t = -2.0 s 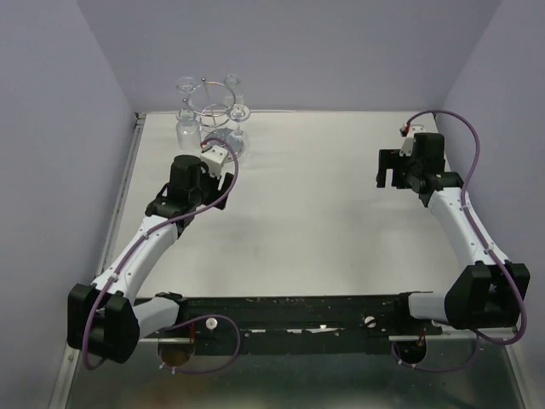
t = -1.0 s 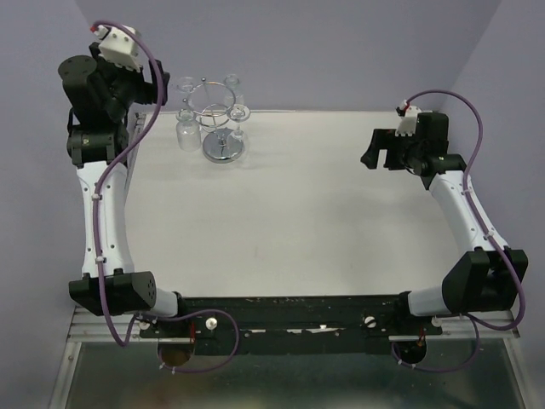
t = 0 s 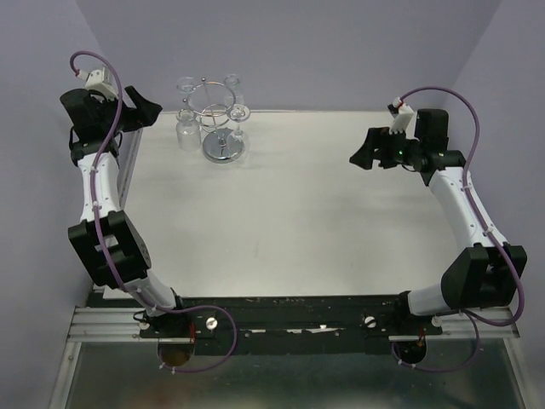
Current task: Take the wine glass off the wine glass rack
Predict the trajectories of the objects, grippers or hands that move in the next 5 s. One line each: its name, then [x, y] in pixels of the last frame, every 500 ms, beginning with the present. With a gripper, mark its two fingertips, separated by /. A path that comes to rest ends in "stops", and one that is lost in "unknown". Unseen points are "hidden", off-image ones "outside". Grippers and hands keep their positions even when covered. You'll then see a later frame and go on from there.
robot's left gripper: [138, 110]/[159, 106] [159, 130]/[182, 141] [167, 130]/[188, 146] [169, 129]/[189, 145] [175, 121]/[193, 138] [183, 122]/[200, 140] [183, 123]/[199, 140] [185, 125]/[199, 139] [186, 124]/[200, 138] [186, 124]/[199, 138] [180, 124]/[194, 137]
robot's right gripper: [352, 159]/[373, 156] [351, 159]/[371, 154] [351, 157]/[372, 152] [354, 157]/[376, 150] [359, 157]/[382, 149] [359, 162]/[382, 153] [359, 162]/[382, 154] [358, 164]/[381, 156] [357, 169]/[380, 161] stops

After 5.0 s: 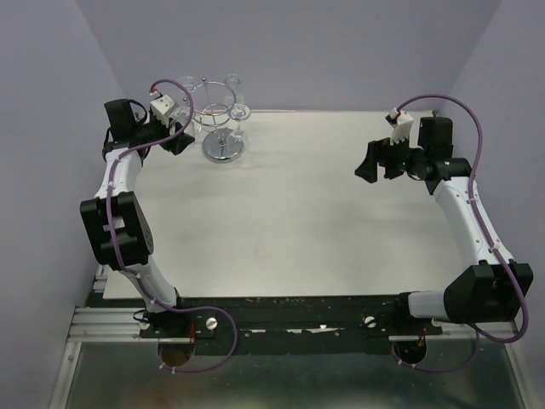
clear glass tumbler: [183, 133] [181, 145] [182, 160] [199, 176] [216, 191] [225, 200] [223, 203] [224, 202] [244, 190] [315, 163] [368, 153]
robot's left gripper: [180, 124]/[194, 137] [177, 126]/[191, 139] [175, 156]/[191, 158] [193, 179]/[203, 167] [220, 200]/[220, 181] [227, 205]/[226, 184] [226, 210]/[225, 189] [224, 209]/[223, 188] [218, 209]/[216, 184] [189, 202]/[199, 182] [176, 211]/[192, 194]
robot's right gripper: [357, 171]/[379, 163] [357, 171]/[379, 163] [360, 170]/[382, 159] [325, 171]/[339, 149] [269, 185]/[275, 162] [239, 195]/[247, 176] [229, 202]/[235, 187] [230, 192]/[230, 192] [242, 187]/[242, 187] [337, 149]/[337, 149] [378, 156]/[378, 156]

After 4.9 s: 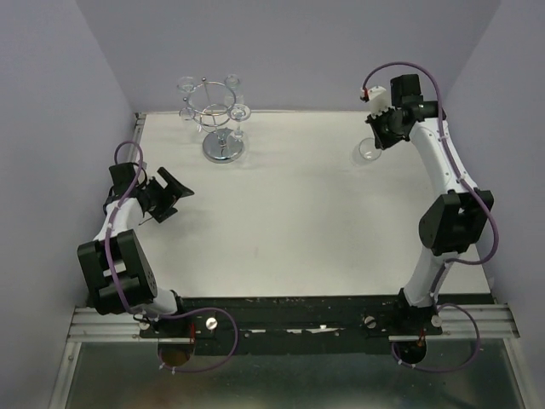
clear glass tumbler: [367, 152] [370, 157] [373, 162] [375, 159] stops
robot's left gripper: [177, 210]/[192, 192] [176, 215]/[193, 199] [176, 216]/[193, 201] [176, 217]/[194, 202] [177, 217]/[194, 202] [171, 203]/[191, 192] [197, 162]/[219, 176] [221, 145]/[233, 155] [228, 134]/[241, 145] [228, 124]/[241, 133] [229, 121]/[241, 129]
robot's right gripper: [376, 146]/[376, 146] [382, 154]/[382, 154] [384, 155]/[384, 155] [385, 154]/[386, 154] [383, 142]/[391, 139] [382, 135]/[399, 129] [364, 121]/[386, 110] [371, 120]/[395, 106] [373, 132]/[398, 119] [378, 134]/[404, 122] [378, 132]/[404, 120]

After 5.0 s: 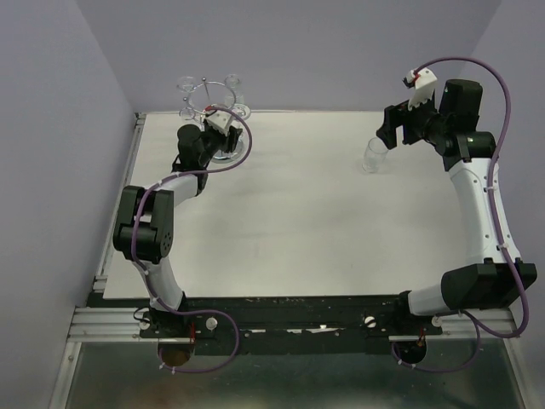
clear stemmed wine glass: [239, 136] [239, 136] [239, 136] [239, 136] [239, 136] [240, 136] [241, 136] [243, 135] [246, 136] [245, 138] [240, 165]
robot's left gripper: [230, 121]/[241, 129] [230, 122]/[242, 129] [231, 122]/[242, 129] [234, 121]/[242, 126] [238, 124]/[239, 124] [240, 125]/[240, 125] [244, 125]/[244, 125] [246, 124]/[246, 124] [250, 125]/[250, 125] [250, 128]/[250, 128] [251, 154]/[251, 154]
robot's right gripper: [378, 132]/[404, 120] [378, 132]/[404, 120] [374, 134]/[399, 122] [374, 134]/[400, 122] [374, 135]/[399, 122] [373, 137]/[399, 125] [373, 140]/[398, 129] [373, 141]/[398, 130] [373, 143]/[398, 131] [372, 143]/[397, 131] [368, 143]/[392, 131]

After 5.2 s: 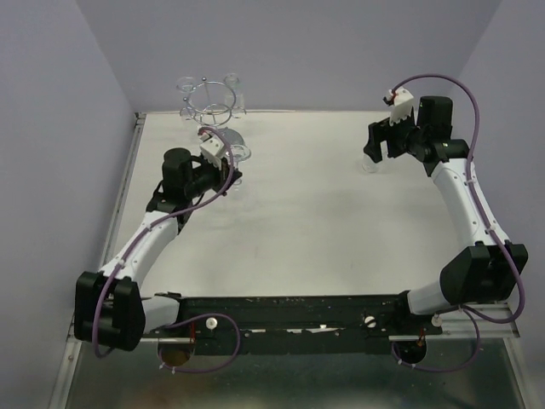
clear stemmed wine glass: [238, 177] [208, 203] [224, 216] [227, 215] [229, 213] [232, 210] [239, 203] [256, 186] [298, 162] [329, 147] [345, 143]
robot's left gripper: [240, 171]/[240, 171] [210, 193]/[210, 193] [217, 203]/[217, 203] [219, 207]/[219, 207] [226, 205]/[226, 205] [227, 204]/[227, 204] [228, 209]/[228, 194] [226, 207]/[227, 187] [211, 206]/[212, 187] [203, 195]/[207, 177] [202, 197]/[206, 178]
robot's right gripper: [365, 149]/[389, 138] [333, 166]/[350, 146] [292, 219]/[294, 192] [256, 230]/[256, 201] [249, 230]/[246, 203] [242, 228]/[238, 203] [241, 226]/[237, 205] [261, 211]/[258, 189] [293, 176]/[300, 154] [323, 141]/[339, 125] [340, 132]/[357, 119]

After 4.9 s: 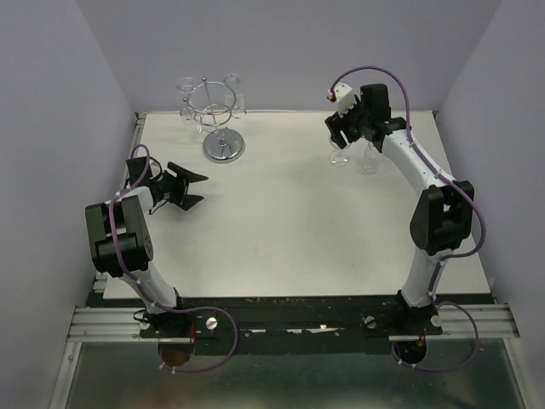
clear stemmed wine glass: [340, 145] [361, 137] [373, 132] stops
robot's left gripper: [202, 196]/[206, 178] [202, 199]/[206, 180] [200, 200]/[205, 182] [198, 198]/[204, 179] [197, 197]/[204, 178] [161, 149]/[175, 139] [152, 104]/[163, 103] [167, 103]/[179, 106] [184, 110]/[194, 111] [192, 117]/[202, 117] [182, 122]/[201, 123]
robot's right gripper: [334, 138]/[350, 123] [354, 126]/[372, 115] [366, 119]/[385, 111] [365, 119]/[388, 112] [365, 116]/[391, 109] [374, 99]/[403, 90] [337, 133]/[358, 119] [331, 141]/[350, 126] [329, 143]/[348, 127] [328, 145]/[347, 129] [328, 148]/[347, 131]

